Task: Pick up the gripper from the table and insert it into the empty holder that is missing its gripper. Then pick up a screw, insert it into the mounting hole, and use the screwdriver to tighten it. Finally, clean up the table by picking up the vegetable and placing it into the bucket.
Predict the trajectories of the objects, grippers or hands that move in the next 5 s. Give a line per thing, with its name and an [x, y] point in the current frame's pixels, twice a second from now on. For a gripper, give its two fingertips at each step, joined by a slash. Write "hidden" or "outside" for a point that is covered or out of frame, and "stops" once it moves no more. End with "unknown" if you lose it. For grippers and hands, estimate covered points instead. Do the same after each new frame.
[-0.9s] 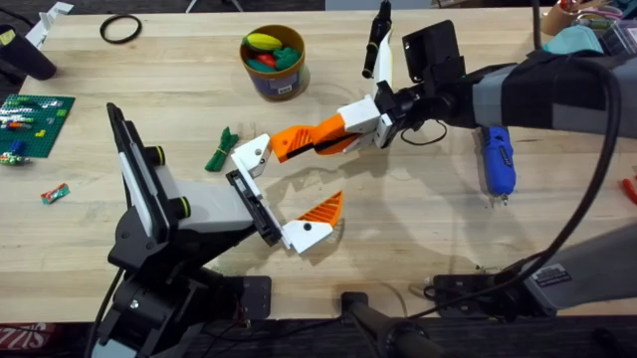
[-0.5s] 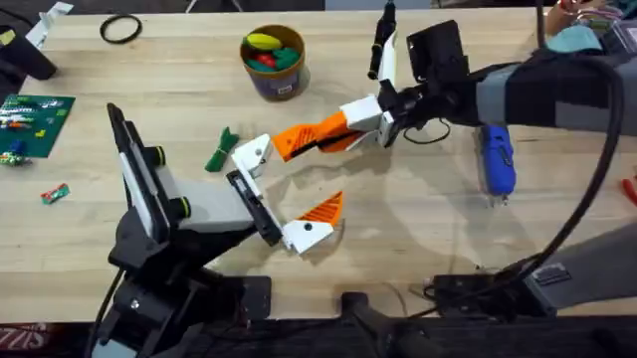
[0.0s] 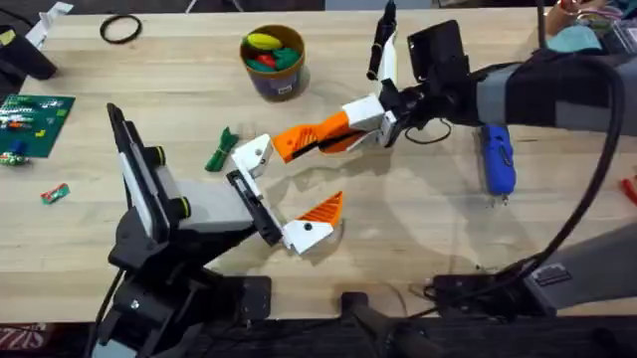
orange gripper finger: [299, 140] [295, 142] [294, 142] [293, 142] [291, 145] [287, 150] [283, 151] [279, 150] [275, 149] [271, 148] [268, 146]
robot's right gripper: [320, 141]/[320, 141] [316, 145]/[316, 145] [316, 145]/[316, 145] [315, 145]/[315, 145] [312, 144]/[312, 144] [309, 149]/[309, 149] [307, 148]/[307, 148] [299, 145]/[299, 145] [288, 144]/[288, 144] [277, 145]/[277, 145] [277, 145]/[277, 145]

